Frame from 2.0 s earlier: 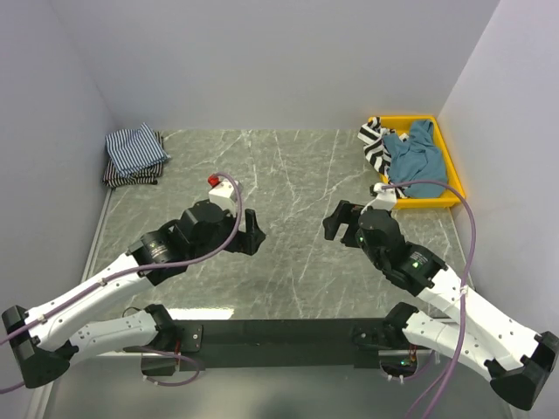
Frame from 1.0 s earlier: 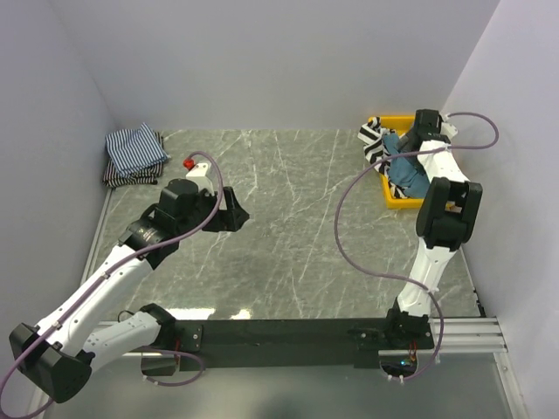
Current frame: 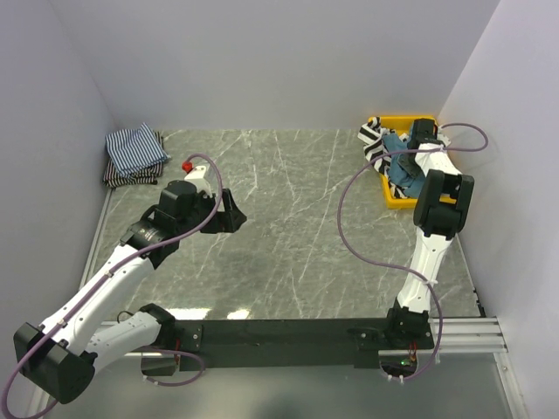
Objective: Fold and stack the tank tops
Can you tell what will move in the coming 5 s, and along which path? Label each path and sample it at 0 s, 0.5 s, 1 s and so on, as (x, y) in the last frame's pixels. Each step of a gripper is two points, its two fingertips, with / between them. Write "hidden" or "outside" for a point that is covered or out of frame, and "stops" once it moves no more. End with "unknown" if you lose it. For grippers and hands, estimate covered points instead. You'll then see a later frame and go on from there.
teal tank top: (416, 163) (421, 160) (387, 134) (311, 224) (293, 252) (296, 253) (298, 251) (298, 249) (297, 248) (294, 248) (307, 254)
robot's left gripper: (220, 217)/(245, 218) (220, 218)/(245, 218) (216, 215)/(242, 215) (213, 214)/(239, 211) (226, 250)/(242, 244) (254, 273)/(264, 271) (260, 269)/(272, 265) (255, 248)/(259, 246) (247, 239)/(250, 237) (232, 224)/(232, 224) (217, 206)/(217, 206)
robot's right gripper: (404, 170)/(409, 175) (427, 143)/(427, 143) (400, 79)/(400, 79) (318, 158)/(332, 163) (304, 217)/(318, 221) (297, 282)/(306, 283) (292, 289)/(301, 289) (297, 293)/(307, 292) (301, 293)/(302, 293) (330, 267)/(330, 267) (373, 235)/(373, 235)

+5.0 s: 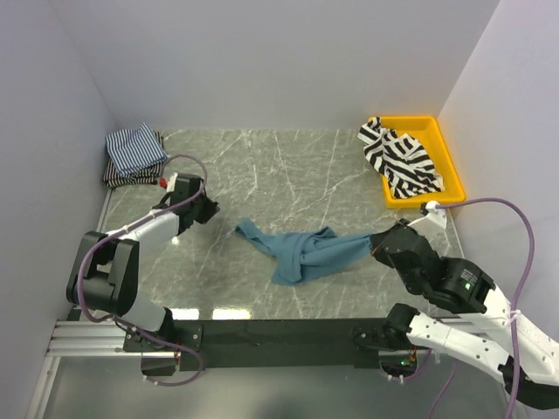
teal tank top: (306, 253) (324, 262) (328, 264) (328, 264) (328, 264) (310, 216) (293, 145) (293, 176) (286, 173) (277, 150) (271, 186)
robot's left gripper: (218, 208)/(218, 208) (240, 212)/(247, 208) (283, 273)/(294, 275) (301, 286)/(310, 290) (307, 290)/(311, 292) (276, 209)/(276, 209) (200, 102)/(200, 102) (179, 124)/(179, 124) (194, 82)/(194, 82) (191, 61)/(191, 61) (216, 239)/(216, 239)
robot's right gripper: (372, 236)/(372, 236) (370, 231)/(370, 231) (364, 231)/(364, 231) (364, 231)/(364, 231) (364, 231)/(364, 231) (383, 192)/(383, 192) (398, 108)/(398, 108) (399, 124)/(399, 124) (352, 80)/(352, 80) (353, 58)/(353, 58) (333, 234)/(333, 234)

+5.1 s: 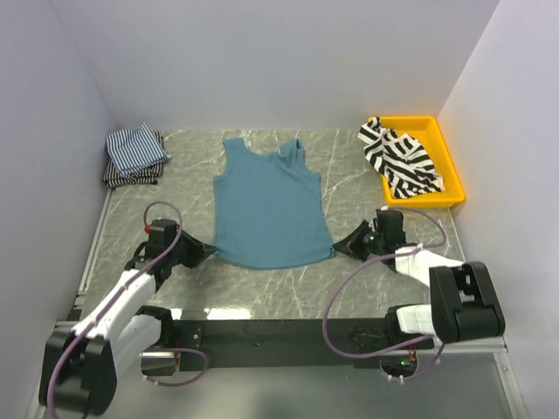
teal tank top: (271, 209) (271, 211) (267, 216) (267, 216) (267, 216) (267, 216) (268, 218) stops
robot's left gripper: (214, 248)/(214, 248) (211, 264)/(211, 264) (204, 271)/(213, 258) (202, 191)/(209, 183) (206, 178)/(213, 173) (206, 181)/(213, 176) (206, 181)/(210, 179) (204, 191)/(209, 188) (203, 198)/(207, 196) (206, 207)/(211, 203) (203, 205)/(209, 201)
robot's right gripper: (334, 246)/(334, 246) (339, 247)/(344, 252) (317, 251)/(325, 254) (237, 251)/(241, 251) (205, 273)/(212, 270) (204, 279)/(214, 275) (222, 279)/(222, 279) (220, 285)/(220, 285) stops

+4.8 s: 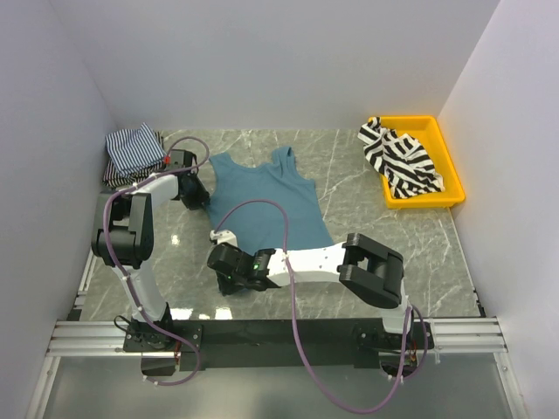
teal tank top: (268, 222) (268, 222) (266, 222) (257, 226) (261, 225) (266, 225) stops
robot's left gripper: (203, 206)/(209, 203) (202, 204)/(207, 201) (204, 203)/(205, 203) (190, 201)/(191, 201) (207, 186)/(207, 186) (235, 183)/(235, 183) (247, 184)/(247, 184) (251, 189)/(251, 189) (252, 192)/(257, 190) (232, 171)/(241, 166) (201, 170)/(207, 165)
robot's right gripper: (222, 287)/(222, 287) (222, 287)/(222, 287) (220, 287)/(220, 287) (208, 293)/(208, 293) (227, 284)/(227, 284) (250, 278)/(250, 278) (265, 279)/(265, 279) (270, 283)/(270, 283) (270, 284)/(277, 285) (239, 272)/(249, 270) (234, 285)/(244, 281)

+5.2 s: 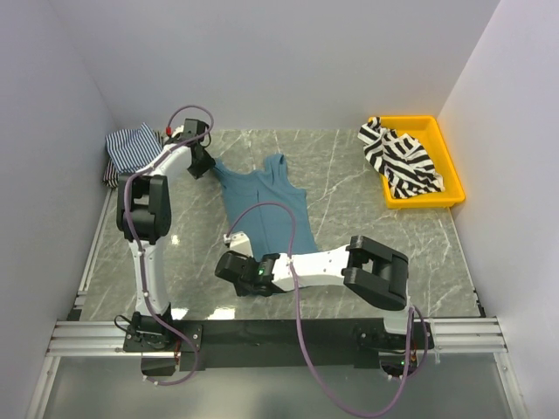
teal tank top: (268, 226) (269, 228) (269, 230) (264, 234) (258, 237) (252, 237) stops
robot's left gripper: (203, 175)/(210, 169) (211, 163)/(214, 161) (222, 158)/(222, 158) (227, 148)/(227, 148) (222, 156)/(222, 156) (212, 156)/(222, 151) (215, 133)/(224, 127) (275, 232)/(281, 232) (290, 281)/(300, 283) (287, 291)/(298, 293) (293, 296)/(295, 297)
robot's right gripper: (241, 285)/(242, 284) (244, 291)/(244, 291) (244, 297)/(244, 297) (243, 299)/(243, 299) (216, 300)/(216, 300) (206, 300)/(215, 296) (266, 218)/(276, 219) (295, 211)/(303, 214) (289, 205)/(298, 208) (287, 205)/(295, 207) (289, 206)/(291, 207)

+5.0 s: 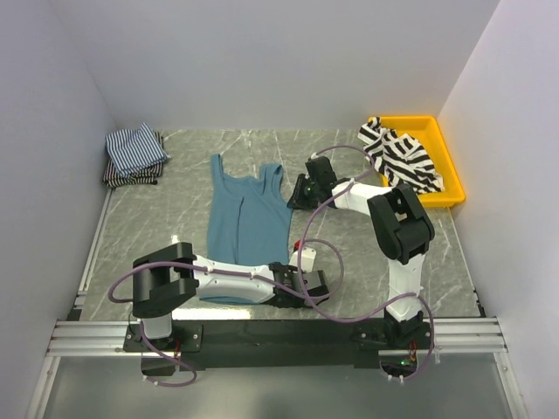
teal tank top: (248, 236) (251, 238) (255, 242) (256, 243) (257, 244) (257, 244) (257, 245) (258, 246) (252, 246) (248, 247) (246, 247)
robot's left gripper: (292, 296)/(296, 297) (299, 299)/(299, 299) (305, 301)/(305, 301) (304, 302)/(304, 302) (307, 304)/(307, 304) (307, 304)/(307, 304) (303, 305)/(303, 305) (295, 303)/(295, 303) (273, 305)/(273, 305) (257, 307)/(257, 307) (252, 311)/(253, 310)
robot's right gripper: (288, 205)/(292, 207) (291, 206)/(291, 206) (292, 206)/(297, 208) (293, 207)/(298, 208) (294, 209)/(299, 210) (296, 211)/(302, 212) (302, 213)/(302, 213) (303, 210)/(303, 210) (268, 200)/(268, 200) (254, 201)/(254, 201) (253, 206)/(253, 206)

